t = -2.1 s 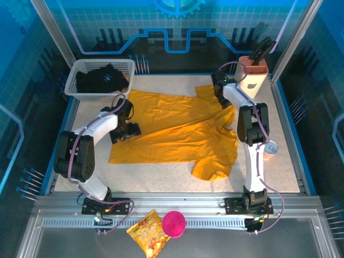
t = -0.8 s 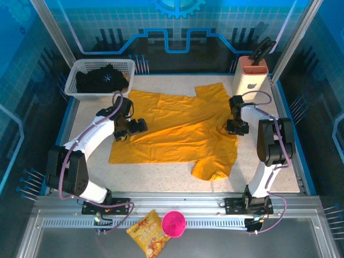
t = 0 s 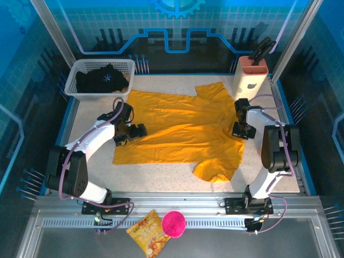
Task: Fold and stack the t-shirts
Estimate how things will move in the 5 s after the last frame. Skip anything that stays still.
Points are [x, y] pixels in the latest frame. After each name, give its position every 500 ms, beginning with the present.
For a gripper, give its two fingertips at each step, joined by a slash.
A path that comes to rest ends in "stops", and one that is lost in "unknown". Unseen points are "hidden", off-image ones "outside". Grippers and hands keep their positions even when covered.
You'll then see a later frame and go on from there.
robot's left gripper: [126, 141]/[143, 135] [127, 148]/[143, 142] [126, 150]/[142, 144] [125, 150]/[140, 144] [125, 150]/[140, 144] [125, 150]/[140, 144] [121, 138]/[138, 132] [124, 154]/[140, 147] [126, 151]/[140, 144] stops
robot's right gripper: [243, 138]/[243, 138] [247, 144]/[249, 145] [245, 126]/[249, 127] [238, 123]/[241, 124] [246, 117]/[246, 117] [248, 114]/[249, 114] [233, 137]/[237, 137] [219, 170]/[223, 170] [219, 171]/[222, 171] [217, 173]/[221, 173] [219, 175]/[221, 175]

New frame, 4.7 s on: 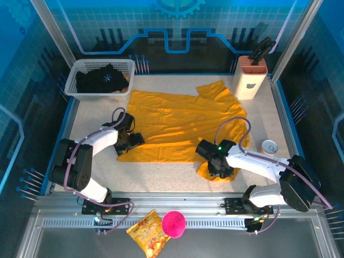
orange t-shirt: [187, 130] [187, 130] [187, 130] [188, 131] [189, 131] [190, 132] [192, 135] [195, 138] stops
robot's left gripper: [126, 151]/[141, 144] [127, 150]/[141, 143] [128, 154]/[143, 147] [127, 121]/[144, 115] [136, 128]/[149, 124] [136, 135]/[149, 132] [141, 143]/[155, 139] [136, 116]/[149, 112] [131, 112]/[142, 111] [120, 106]/[137, 103] [124, 114]/[137, 111]
robot's right gripper: [217, 173]/[223, 173] [219, 177]/[220, 177] [221, 174]/[223, 174] [226, 134]/[231, 135] [223, 122]/[224, 122] [230, 124]/[231, 125] [237, 134]/[237, 134] [237, 129]/[238, 129] [231, 126]/[232, 126] [180, 128]/[182, 128] [177, 130]/[178, 130]

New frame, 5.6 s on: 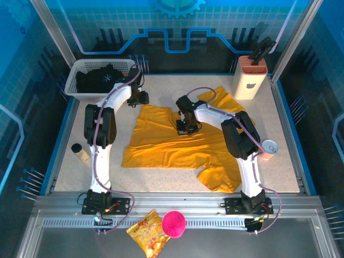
robot's left gripper: [135, 103]/[145, 103] [139, 105]/[146, 105] [140, 106]/[146, 106] [144, 108]/[144, 108] [137, 104]/[138, 104] [135, 106]/[135, 106] stops
robot's right gripper: [181, 135]/[182, 135] [181, 135]/[183, 135] [182, 135]/[183, 135] [182, 136]/[185, 136] [205, 101]/[210, 101] [212, 109]/[215, 108] [209, 115]/[213, 115] [211, 101]/[216, 100] [216, 102]/[221, 101] [220, 114]/[225, 113] [220, 99]/[225, 99]

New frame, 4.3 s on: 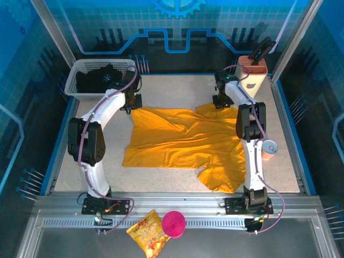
orange t-shirt: [195, 141] [195, 141] [195, 141] [195, 141] [195, 141] [192, 136] [183, 120] [187, 138] [191, 156] [186, 146] [182, 136]
robot's left gripper: [133, 106]/[133, 106] [133, 107]/[133, 107] [134, 107]/[134, 107] [134, 107]/[134, 107] [134, 108]/[134, 108] [133, 106]/[134, 106] [111, 77]/[111, 77] [50, 108]/[50, 108] [56, 98]/[56, 98] [116, 84]/[116, 84] [132, 92]/[132, 92]
robot's right gripper: [219, 109]/[223, 108] [220, 103]/[226, 102] [220, 105]/[225, 104] [221, 105]/[226, 105] [222, 105]/[224, 105] [224, 101]/[224, 101] [254, 61]/[254, 61] [341, 96]/[342, 95] [321, 72]/[322, 71] [228, 64]/[228, 64] [214, 82]/[214, 82]

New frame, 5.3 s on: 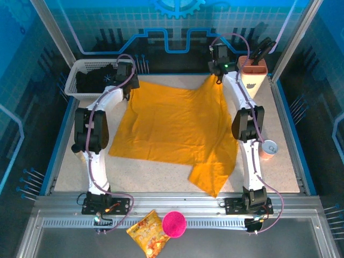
orange t-shirt: [179, 130] [180, 121] [187, 112] [207, 104] [193, 125] [180, 145] [180, 134] [195, 105] [204, 97] [200, 113] [188, 130]
robot's left gripper: [130, 81]/[130, 80] [129, 75]/[129, 75] [109, 71]/[110, 71] [64, 79]/[65, 79] [97, 64]/[98, 64] [140, 92]/[140, 92] [139, 78]/[139, 78] [111, 59]/[112, 59] [80, 62]/[80, 62] [83, 53]/[84, 53] [129, 70]/[130, 70]
robot's right gripper: [219, 64]/[219, 64] [226, 63]/[226, 63] [258, 55]/[258, 55] outside [259, 41]/[260, 41] [209, 75]/[209, 75] [228, 73]/[228, 73] [285, 57]/[286, 57] [343, 63]/[343, 63] [318, 29]/[318, 29] [236, 47]/[236, 47]

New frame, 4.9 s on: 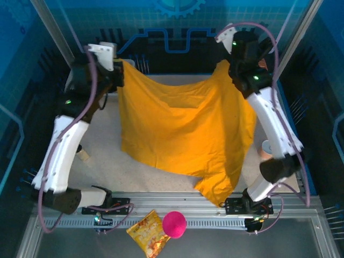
robot's left gripper: [119, 62]/[119, 62] [137, 84]/[137, 84] [135, 80]/[135, 80] [129, 81]/[129, 81] [129, 97]/[129, 97] [129, 103]/[131, 103] [125, 108]/[135, 107] [141, 97]/[141, 97] [142, 105]/[142, 105] stops
robot's right gripper: [245, 41]/[245, 41] [225, 65]/[226, 65] [226, 76]/[226, 75] [237, 81]/[238, 81] [238, 103]/[238, 103] [237, 116]/[237, 116] [228, 127]/[242, 129] [223, 99]/[234, 98] [220, 96]/[229, 93] [228, 100]/[235, 100] [226, 99]/[232, 100]

